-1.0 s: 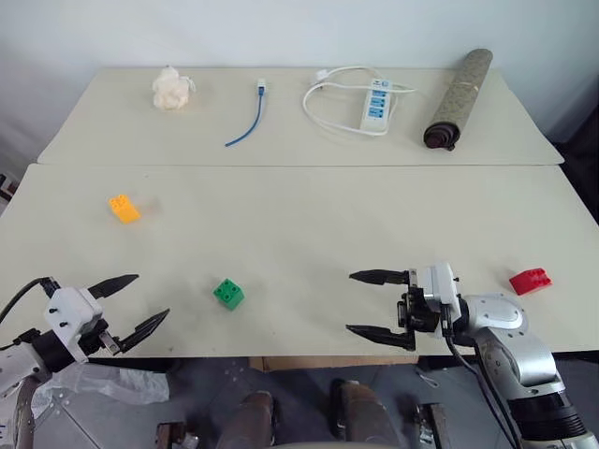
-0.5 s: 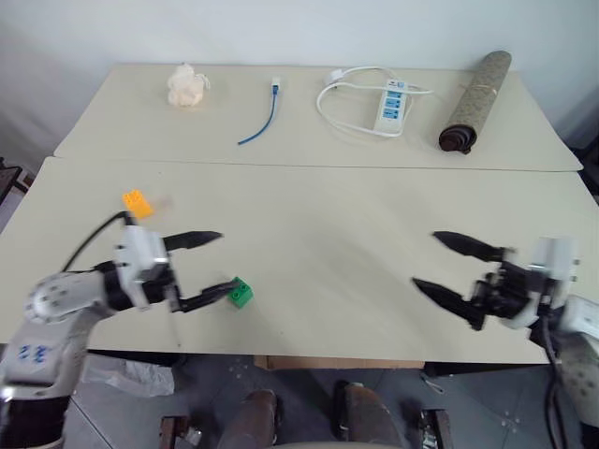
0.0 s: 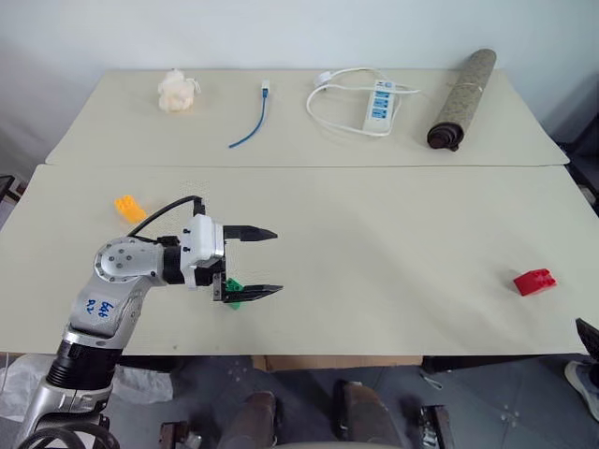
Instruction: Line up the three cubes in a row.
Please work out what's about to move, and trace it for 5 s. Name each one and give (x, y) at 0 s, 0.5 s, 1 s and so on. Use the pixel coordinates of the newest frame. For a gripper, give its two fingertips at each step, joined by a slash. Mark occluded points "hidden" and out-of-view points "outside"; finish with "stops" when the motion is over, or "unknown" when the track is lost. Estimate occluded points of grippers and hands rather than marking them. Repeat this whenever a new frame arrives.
red toy brick: (534, 282) (537, 285) (541, 286) (450, 277) (360, 272) (356, 273) (351, 271) (350, 272) (356, 273) stops
green toy brick: (232, 294) (236, 293) (236, 293) (233, 294) (235, 293) (233, 294) (229, 294) (229, 295) (234, 282) (296, 258) (295, 269)
left gripper: (278, 236)/(284, 287) (284, 238)/(291, 287) (278, 239)/(286, 287) (265, 240)/(275, 287) (238, 243)/(254, 286) (200, 240)/(224, 278) (106, 302)/(136, 329) (218, 277)/(241, 311) (227, 275)/(245, 289) (295, 247)/(301, 270) (298, 258)/(299, 282)
right gripper: (597, 295)/(576, 319) (580, 259)/(536, 268) (548, 279)/(518, 284) (455, 269)/(444, 286) (359, 252)/(360, 284) (352, 238)/(358, 284) (387, 268)/(389, 319) (389, 272)/(394, 325) (391, 276)/(396, 330) (400, 276)/(401, 329) (400, 278)/(397, 331)

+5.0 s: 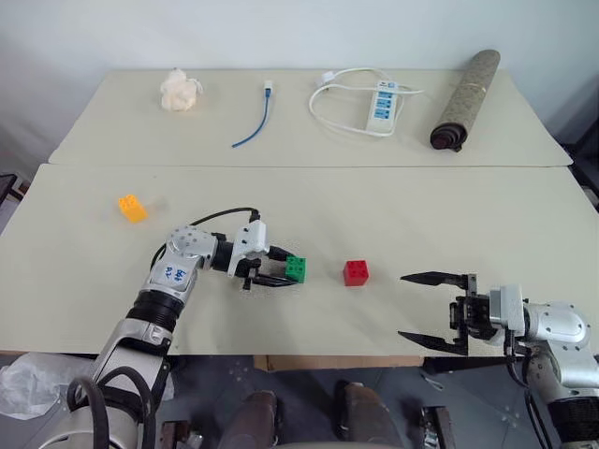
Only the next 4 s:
yellow toy brick: (132, 209) (127, 209) (135, 206) (126, 210) (128, 208) (158, 223) (215, 263) (226, 264) (226, 264)
left gripper: (298, 258)/(299, 282) (133, 243)/(167, 256) (66, 264)/(113, 260) (92, 220)/(131, 210) (108, 210)/(134, 203) (146, 218)/(161, 221) (212, 248)/(213, 271) (215, 248)/(216, 272) (174, 239)/(182, 277)
right gripper: (400, 278)/(397, 331) (365, 244)/(361, 301) (351, 223)/(343, 279) (343, 227)/(337, 284) (342, 235)/(334, 290) (349, 242)/(341, 295) (368, 245)/(358, 296) (380, 246)/(370, 297) (383, 237)/(382, 289)

